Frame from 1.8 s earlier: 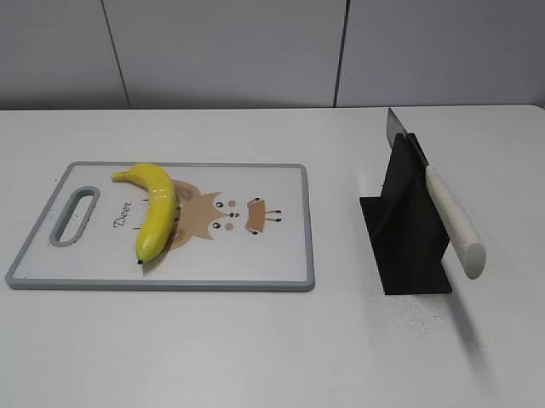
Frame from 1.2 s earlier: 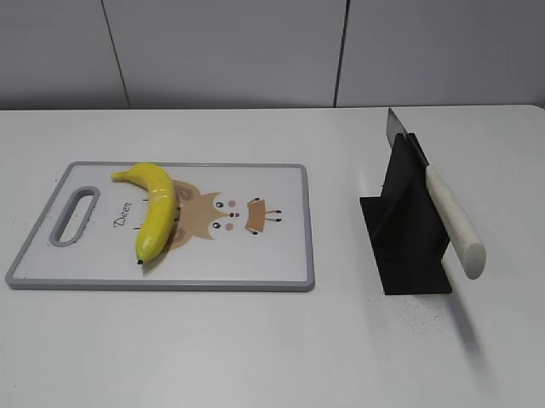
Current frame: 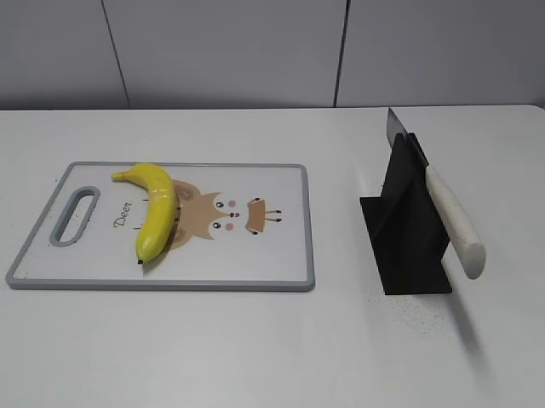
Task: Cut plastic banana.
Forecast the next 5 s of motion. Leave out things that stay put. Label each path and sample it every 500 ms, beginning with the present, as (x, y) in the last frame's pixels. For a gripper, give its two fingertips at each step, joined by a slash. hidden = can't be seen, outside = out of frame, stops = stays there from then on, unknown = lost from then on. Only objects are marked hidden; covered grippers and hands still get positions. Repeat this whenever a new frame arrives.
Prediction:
robot's right gripper: outside outside outside outside outside (475, 200)/(523, 197) (435, 228)/(481, 226) (429, 237)/(470, 235) (429, 237)/(469, 237) (442, 251)/(460, 251) (443, 253)/(461, 252)

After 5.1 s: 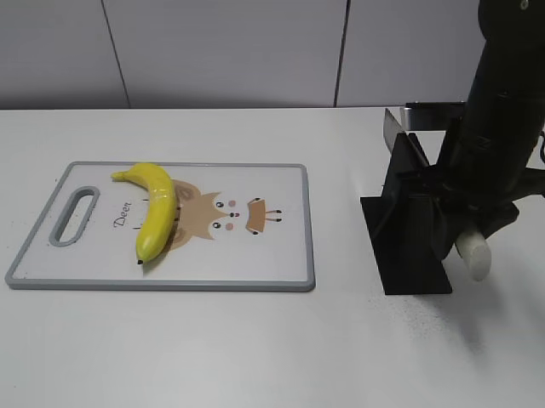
white-handled knife: (435, 192) (446, 181) (454, 149) (450, 97) (407, 84) (334, 63) (275, 64) (241, 96) (215, 114) (194, 128) (188, 132)
robot's left gripper: outside outside outside outside outside outside outside outside (50, 42)/(56, 86) (98, 66)/(99, 104) (111, 97)/(113, 129)
robot's right gripper: (443, 253)/(462, 253) (455, 241)/(474, 240) (461, 211)/(481, 210) (465, 149)/(484, 148) (468, 147)/(479, 138) (434, 127)/(434, 113) (357, 71)/(358, 58) (328, 121)/(328, 111) (299, 140)/(299, 130) (281, 151)/(280, 142) (272, 154)/(271, 144)

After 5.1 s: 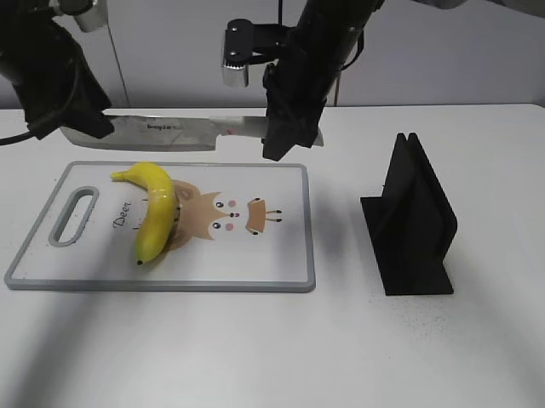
white-handled knife: (187, 132) (184, 131) (183, 133) (189, 140) (193, 153) (197, 167) (202, 175) stops
robot's left gripper: (105, 103)/(106, 134) (108, 122)/(109, 133) (109, 136)/(109, 137) (114, 142)/(115, 144) (119, 153)/(120, 156) (128, 167)/(129, 169) (138, 184)/(139, 187) (138, 185)/(139, 189) (140, 187)/(141, 191) stops
robot's right gripper: (271, 153)/(271, 143) (267, 150)/(267, 140) (263, 147)/(262, 136) (263, 156)/(265, 145) (264, 164)/(266, 153) (268, 179)/(269, 168) (273, 192)/(274, 182) (272, 195)/(274, 185) stops

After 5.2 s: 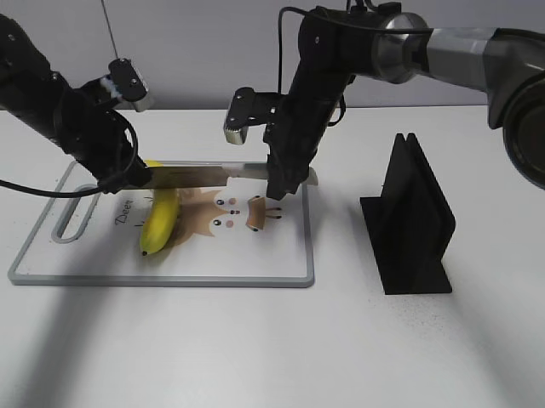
white-handled knife: (204, 176) (203, 172) (199, 151) (190, 136) (191, 119) (214, 92) (239, 61) (293, 33) (358, 56) (408, 134) (450, 152)
robot's left gripper: (143, 187)/(145, 192) (142, 183)/(144, 188) (128, 165)/(129, 169) (117, 140)/(119, 147) (108, 83)/(131, 125) (62, 16)/(101, 56) outside outside outside stops
robot's right gripper: (273, 197)/(275, 186) (272, 191)/(273, 180) (264, 161)/(265, 150) (258, 142)/(260, 130) (248, 134)/(251, 125) (263, 112)/(266, 102) (299, 84)/(306, 76) (319, 13)/(335, 10) (384, 77)/(401, 74) (432, 171)/(451, 168) (482, 208)/(501, 204)

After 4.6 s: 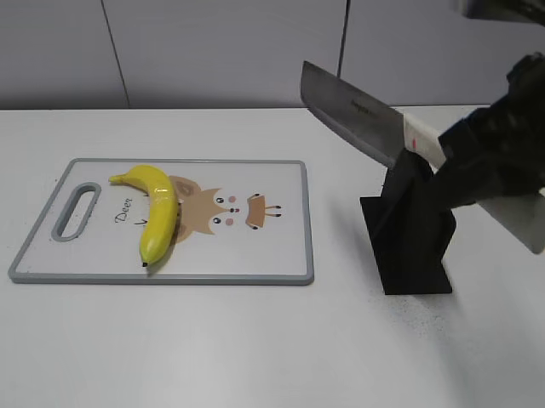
white-handled knife: (417, 151) (458, 153) (481, 129) (463, 146) (452, 158) (444, 164) (450, 150) (452, 146) (447, 169) (439, 183) (434, 190)
robot's right gripper: (439, 187)/(458, 184) (487, 202)/(507, 199) (502, 160)/(524, 158) (465, 185)/(485, 184) (456, 192)/(476, 190) (447, 209)/(466, 207) (449, 193)/(468, 192) (454, 187)/(473, 186) (448, 209)/(467, 207) (444, 216)/(462, 214) (421, 217)/(481, 212)

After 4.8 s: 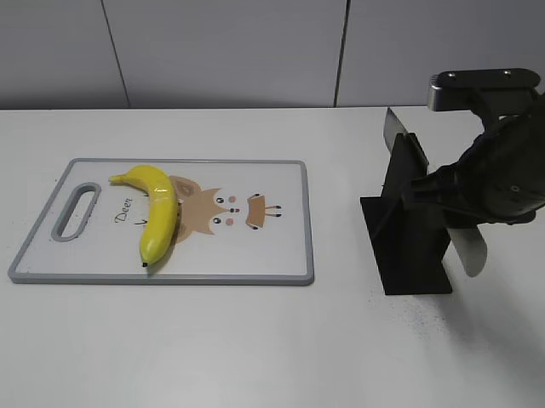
robot's right gripper: (436, 216)/(466, 214) (423, 204)/(488, 199) (455, 143)/(520, 126) (521, 234)/outside outside outside stops

